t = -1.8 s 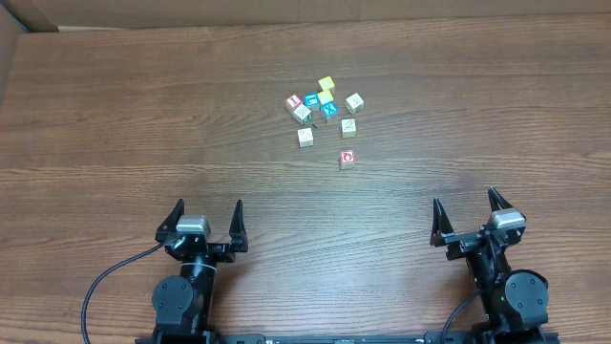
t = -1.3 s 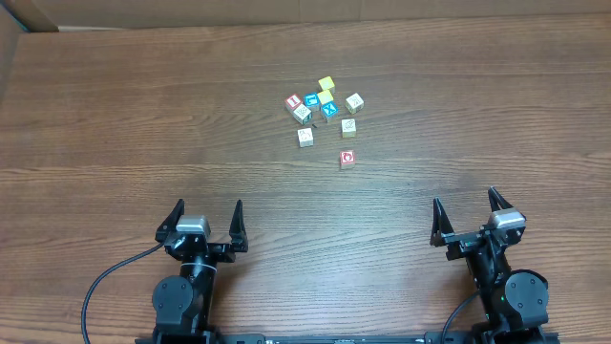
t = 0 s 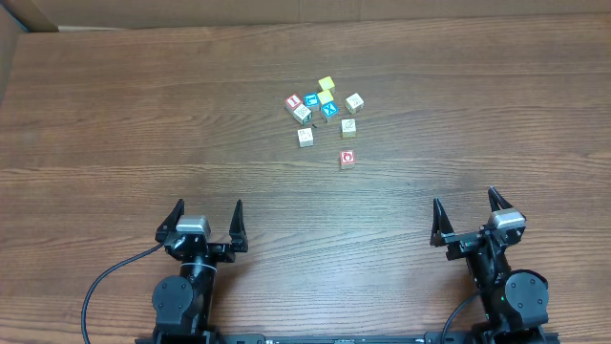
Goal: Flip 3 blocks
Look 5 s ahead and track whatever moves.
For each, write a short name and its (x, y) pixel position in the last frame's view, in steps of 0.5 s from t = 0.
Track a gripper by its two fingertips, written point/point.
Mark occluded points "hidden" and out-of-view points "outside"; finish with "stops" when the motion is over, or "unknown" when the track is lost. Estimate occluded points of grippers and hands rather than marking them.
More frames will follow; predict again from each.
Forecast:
robot's left gripper: (185, 202)/(235, 202) (185, 202)/(235, 202) (185, 202)/(235, 202) (185, 202)/(235, 202) (185, 202)/(235, 202) (185, 202)/(235, 202) (185, 211)/(234, 211) (181, 176)/(235, 179) (213, 128)/(247, 130) (230, 135)/(230, 135) (220, 120)/(241, 114)

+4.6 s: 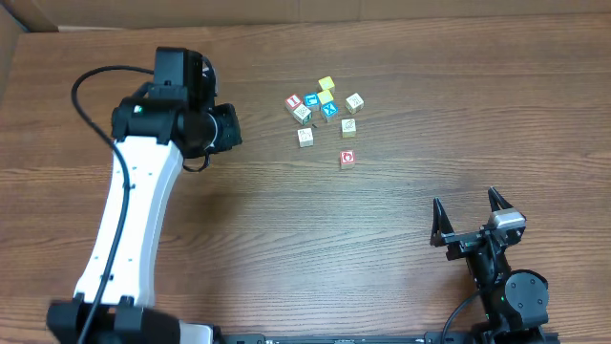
robot's left gripper: (228, 136)/(228, 136) (223, 120)/(250, 112) (258, 130)/(291, 123) (295, 117)/(295, 116) (257, 113)/(296, 102) (184, 119)/(221, 99) (206, 121)/(239, 105) (275, 138)/(308, 129) (288, 135)/(316, 131) (298, 139)/(317, 136) (299, 137)/(313, 136)

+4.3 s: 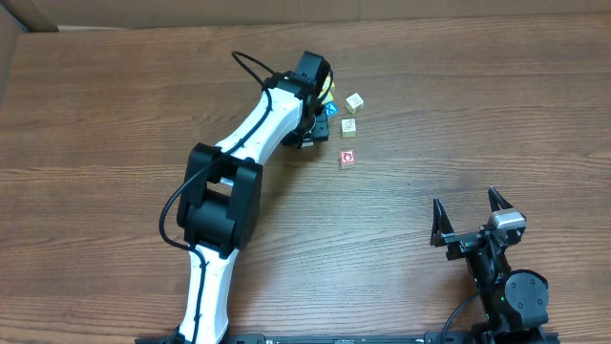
white wooden block: (305, 138) (305, 138) (305, 138) (305, 138) (303, 139) (287, 144) hidden hidden hidden hidden hidden
robot's left gripper: (297, 138)/(318, 135) (298, 137)/(316, 135) (299, 139)/(311, 138) (299, 136)/(312, 135) (300, 140)/(306, 140) (281, 139)/(291, 138) (303, 176)/(313, 177) (308, 211)/(317, 211) (304, 221)/(313, 220) stops

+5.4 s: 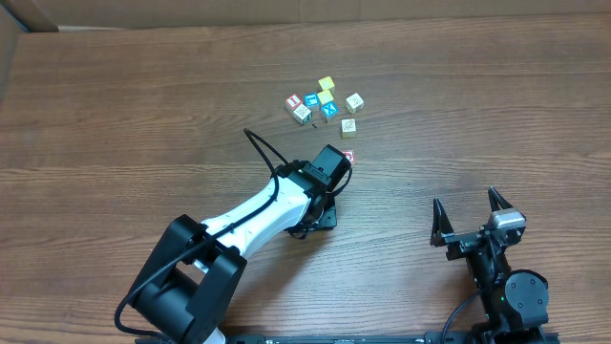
robot's left gripper: (302, 223)/(321, 221) (288, 156)/(310, 151) (187, 142)/(226, 114) (146, 153)/(180, 118) stops
robot's right gripper: (437, 199)/(488, 190) (437, 199)/(488, 190) (437, 199)/(488, 190) (437, 199)/(488, 190) (437, 199)/(488, 190) (437, 199)/(488, 190) (434, 200)/(484, 189) (423, 209)/(471, 190) (441, 151)/(498, 135) (381, 119)/(418, 121) (330, 144)/(361, 142)

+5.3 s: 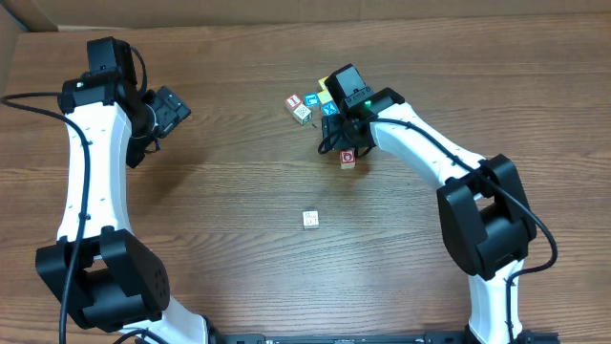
red letter block: (347, 160) (347, 160) (347, 171) (347, 182) (343, 196) (339, 209) (337, 218) stops
robot's right gripper: (331, 137)/(362, 134) (338, 154)/(357, 152) (346, 162)/(357, 162) (339, 180)/(351, 179) (329, 207)/(340, 207) (331, 214)/(342, 214) (329, 215)/(347, 215) (348, 199)/(350, 200) (360, 213)/(360, 213) (355, 217)/(355, 217) (346, 218)/(346, 218)

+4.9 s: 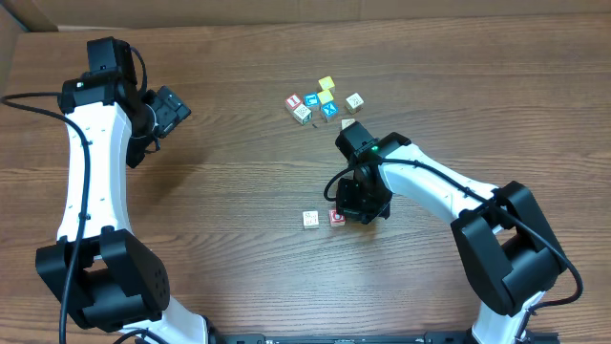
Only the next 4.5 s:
red letter block: (337, 218) (332, 218) (328, 218) (323, 220) stops
cream block with yellow side: (348, 128) (348, 128) (348, 128) (348, 128) hidden (348, 128) (348, 128) hidden hidden (341, 226)
robot's right gripper: (348, 219)/(348, 219) (342, 215)/(343, 215) (338, 214)/(338, 214) (333, 218)/(334, 218) (318, 153)/(349, 154) (326, 124)/(362, 122) (329, 120)/(363, 117) (336, 125)/(355, 123) (349, 131)/(359, 129) (336, 174)/(375, 170)

